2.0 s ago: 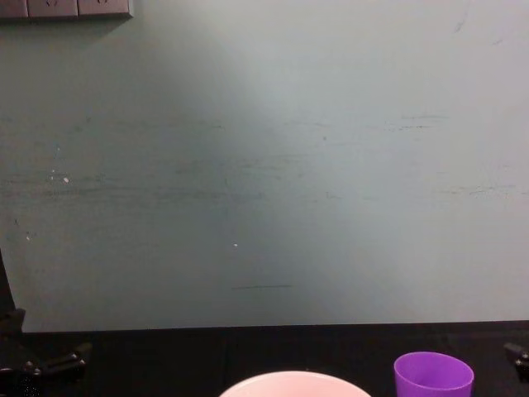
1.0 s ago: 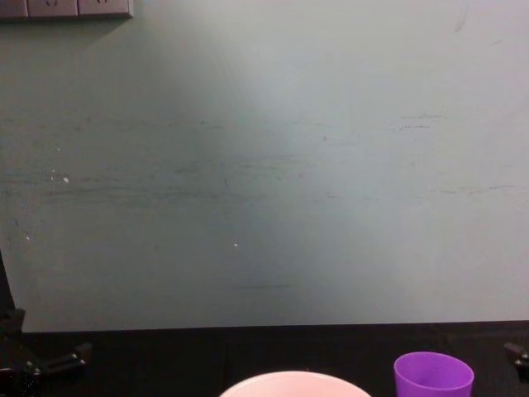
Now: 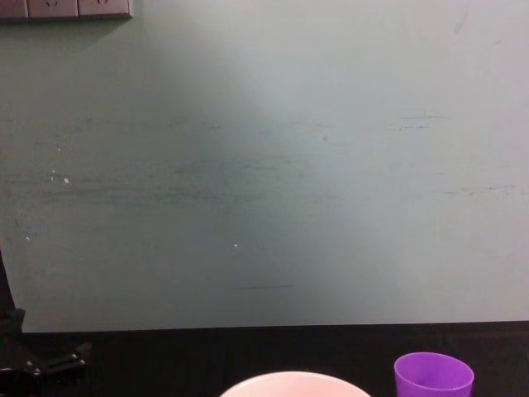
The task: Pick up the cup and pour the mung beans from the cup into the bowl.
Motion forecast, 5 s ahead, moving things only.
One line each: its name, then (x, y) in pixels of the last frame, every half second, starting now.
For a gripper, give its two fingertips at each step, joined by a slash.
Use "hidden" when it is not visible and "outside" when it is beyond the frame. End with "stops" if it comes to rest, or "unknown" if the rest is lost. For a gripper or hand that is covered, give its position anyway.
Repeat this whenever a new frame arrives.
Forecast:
purple plastic cup: (432, 394) (432, 394) (432, 394) (429, 393) (431, 391) (438, 377) (449, 342) (455, 311) (458, 281) (461, 252) (462, 240)
robot's right gripper: outside outside outside/(482, 378) (397, 392)/(445, 362) (391, 394)/(440, 362) (397, 389)/(434, 365) (406, 347)/(443, 321) (423, 254)/(460, 233) (421, 221)/(459, 201) stops

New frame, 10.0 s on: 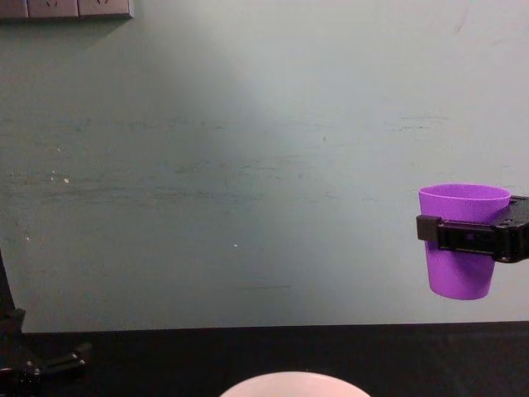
purple plastic cup: (462, 240) (462, 240) (462, 240) (462, 240) (462, 240) (462, 240) (449, 234) (399, 255) (378, 278) (373, 296) (370, 314)
robot's right gripper: (422, 224)/(459, 204) (422, 224)/(459, 204) (422, 224)/(459, 204) (422, 224)/(459, 204) (422, 224)/(459, 204) (422, 224)/(459, 204) (413, 221)/(450, 199) (362, 251)/(393, 218) (356, 308)/(367, 251) (356, 322)/(355, 257) (354, 352)/(344, 284)

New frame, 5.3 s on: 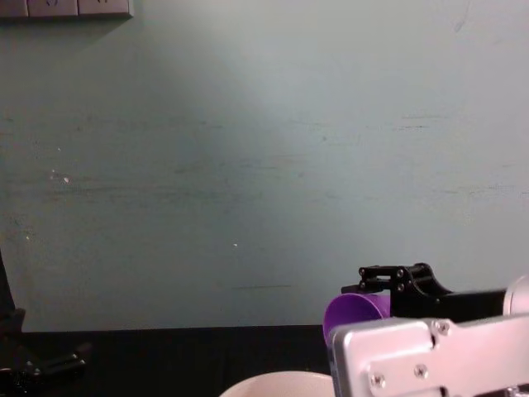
purple plastic cup: (368, 325) (366, 327) (365, 330) (363, 329) (363, 312) (373, 290) (396, 280) (421, 295) (437, 316) (436, 332) (437, 356)
robot's right gripper: (361, 365)/(347, 297) (363, 367)/(343, 302) (359, 368)/(334, 306) (357, 362)/(328, 303) (357, 346)/(322, 294) (363, 330)/(324, 285) (384, 301)/(369, 239) (402, 297)/(429, 246) (401, 317)/(429, 289) (403, 323)/(430, 298) (397, 345)/(423, 313)

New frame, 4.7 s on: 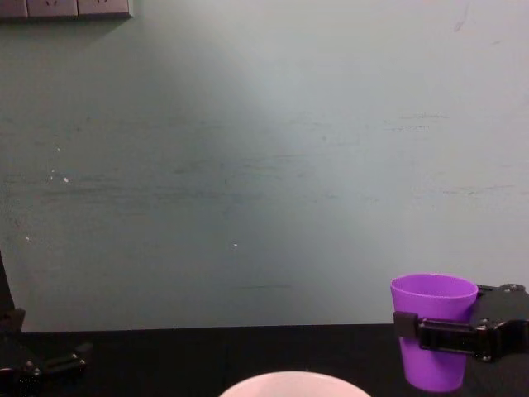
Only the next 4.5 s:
purple plastic cup: (433, 331) (439, 373) (441, 392) (444, 394) (447, 395) stops
robot's right gripper: (399, 321)/(426, 294) (406, 375)/(430, 339) outside/(432, 373) outside/(434, 381) outside/(439, 375) (428, 330)/(464, 293) (495, 307)/outside (519, 338)/outside stops

